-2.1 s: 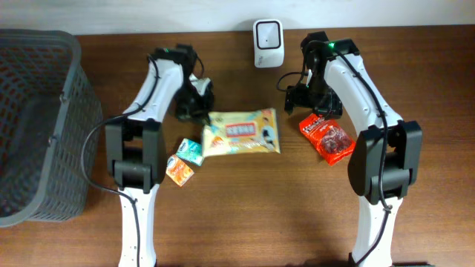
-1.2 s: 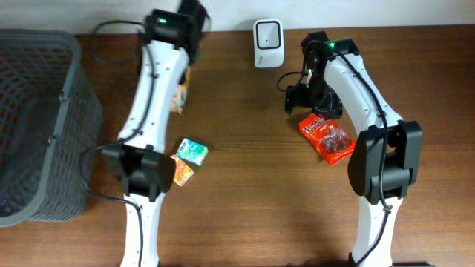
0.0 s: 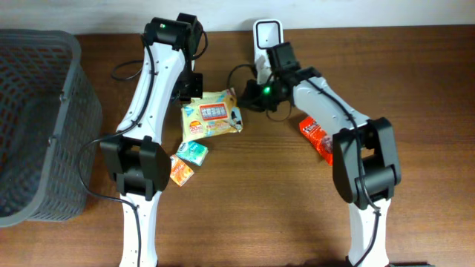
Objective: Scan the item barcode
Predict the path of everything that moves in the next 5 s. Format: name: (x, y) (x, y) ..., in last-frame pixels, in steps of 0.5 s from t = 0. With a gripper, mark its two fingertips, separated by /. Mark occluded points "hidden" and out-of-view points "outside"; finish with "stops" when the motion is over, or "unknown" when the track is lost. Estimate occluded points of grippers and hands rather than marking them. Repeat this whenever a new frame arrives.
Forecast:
yellow wipes packet: (212, 116) (206, 102) (205, 101) (231, 101) (237, 123) (239, 125) (272, 124) (282, 124) (285, 123) (266, 123) (246, 122)
red snack bag: (329, 136) (329, 136) (329, 136) (329, 136) (329, 136) (329, 136) (337, 133) (340, 132) stops
robot's left gripper: (186, 106)/(186, 106) (197, 88)/(197, 88) (210, 86)/(210, 86) (243, 95)/(243, 95) (249, 101)/(281, 96) (210, 108)/(210, 108) (189, 121)/(189, 121) (214, 114)/(239, 108) (239, 118)/(258, 116) (227, 126)/(227, 126) (211, 127)/(211, 127)
robot's right gripper: (237, 106)/(237, 106) (231, 117)/(231, 117) (215, 111)/(215, 111) (257, 109)/(257, 109) (320, 94)/(325, 97) (253, 118)/(253, 118) (289, 136)/(289, 136) (291, 90)/(321, 100) (354, 71)/(381, 89) stops

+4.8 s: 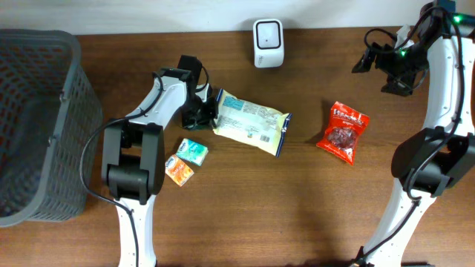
yellow wipes packet: (251, 122) (239, 120) (225, 114) (207, 102) (191, 97) (211, 106) (232, 114) (239, 117) (238, 117) (237, 115) (262, 67)
robot's left gripper: (215, 127)/(215, 127) (200, 123)/(200, 123) (198, 117)/(198, 117) (159, 79)/(159, 79) (182, 79)/(182, 79) (259, 108)/(265, 110) (162, 86)/(201, 84) (136, 92)/(175, 84) (133, 98)/(171, 89) stops
robot's right gripper: (354, 71)/(381, 89) (354, 71)/(381, 89) (354, 71)/(381, 89) (354, 71)/(381, 89) (354, 71)/(381, 89) (354, 71)/(381, 89) (354, 69)/(381, 87) (254, 91)/(276, 78) (233, 131)/(246, 105) (238, 115)/(238, 115) (277, 40)/(277, 40)

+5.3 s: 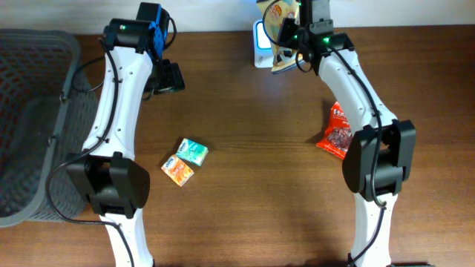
yellow wipes packet: (285, 33) (361, 33) (405, 86) (450, 139) stops
red snack bag: (344, 133) (344, 133) (344, 133) (344, 133) (346, 133) (349, 134) (349, 134) (283, 135) (270, 135) stops
robot's left gripper: (134, 98)/(172, 89) (141, 99)/(179, 91) (150, 98)/(187, 90) (231, 112)/(265, 113) (299, 140)/(327, 146) (336, 152)/(339, 153) (266, 129)/(266, 129) (216, 102)/(222, 101) (190, 107)/(225, 102) (192, 108)/(227, 104) (205, 111)/(240, 108)
robot's right gripper: (288, 30)/(288, 30) (378, 33)/(378, 33) (470, 111)/outside (409, 83)/(422, 110) (371, 83)/(390, 106) (368, 91)/(387, 116) (336, 133)/(365, 147) (259, 155)/(288, 159) (262, 118)/(297, 120) (317, 160)/(363, 165) (319, 172)/(363, 177)

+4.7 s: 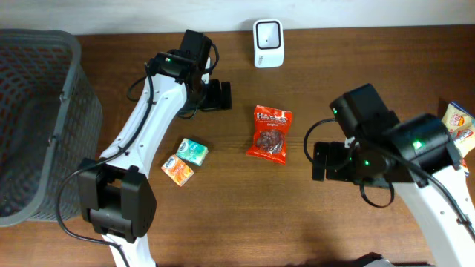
red snack bag: (270, 135) (270, 135) (270, 135) (258, 132) (220, 124) (226, 117) (234, 129) (235, 142) stops
robot's left gripper: (193, 108)/(228, 104) (222, 114)/(257, 115) (255, 128)/(282, 130) (260, 134)/(266, 135) (198, 110)/(204, 112) (210, 117)/(218, 119) (232, 132)/(243, 135) (190, 127)/(221, 124) (175, 136)/(211, 139) (200, 170)/(220, 162) (217, 159)/(235, 149)
robot's right gripper: (319, 169)/(365, 174) (315, 169)/(358, 174) (341, 149)/(382, 163) (347, 148)/(388, 164) (346, 146)/(387, 162) (347, 148)/(388, 163) (346, 147)/(388, 163) (336, 144)/(375, 158) (330, 142)/(369, 157) stops

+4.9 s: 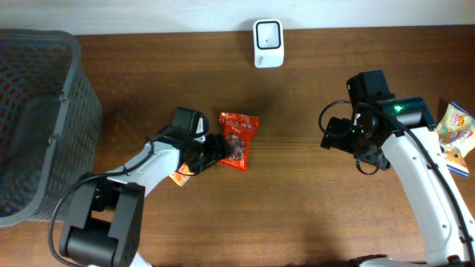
red snack bag: (235, 141) (237, 137) (222, 127) (232, 136) (258, 156) (252, 155) (263, 156) (254, 138) (256, 129) (265, 132) (267, 132)
small teal tissue pack: hidden hidden (192, 151) (195, 153) (201, 156) stops
robot's left gripper: (213, 162)/(232, 151) (226, 150)/(226, 150) (196, 128)/(196, 128) (237, 149)/(239, 151) (246, 144)/(265, 155) (196, 137)/(201, 136) (208, 147)/(211, 146) (212, 153)/(215, 152) (209, 156)/(215, 155) stops
robot's right gripper: (330, 143)/(369, 157) (330, 143)/(369, 157) (330, 143)/(369, 157) (331, 144)/(369, 158) (327, 139)/(364, 154) (264, 136)/(264, 136) (279, 143)/(279, 143) (261, 152)/(261, 152) (270, 112)/(271, 113) (255, 131)/(255, 131) (271, 125)/(285, 128)

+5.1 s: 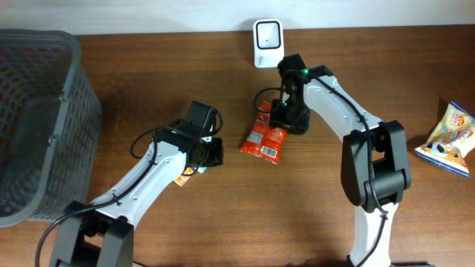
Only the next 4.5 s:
red snack bag: (267, 132) (267, 132) (267, 132) (269, 132) (271, 132) (273, 131) (231, 103) (222, 102) (240, 116) (242, 120)
robot's left gripper: (209, 156)/(215, 156) (209, 154)/(234, 153) (229, 134)/(253, 137) (235, 135)/(258, 137) (252, 142)/(272, 145) (260, 144)/(260, 144) (217, 107)/(217, 107) (203, 110)/(203, 110) (251, 137)/(257, 142) (161, 103)/(199, 107)
robot's right gripper: (274, 129)/(288, 132) (326, 101)/(358, 116) (345, 108)/(385, 123) (323, 136)/(357, 148) (319, 135)/(351, 147) (319, 135)/(351, 147) (319, 135)/(351, 147) (319, 135)/(351, 147) (319, 135)/(351, 147) (315, 119)/(345, 133)

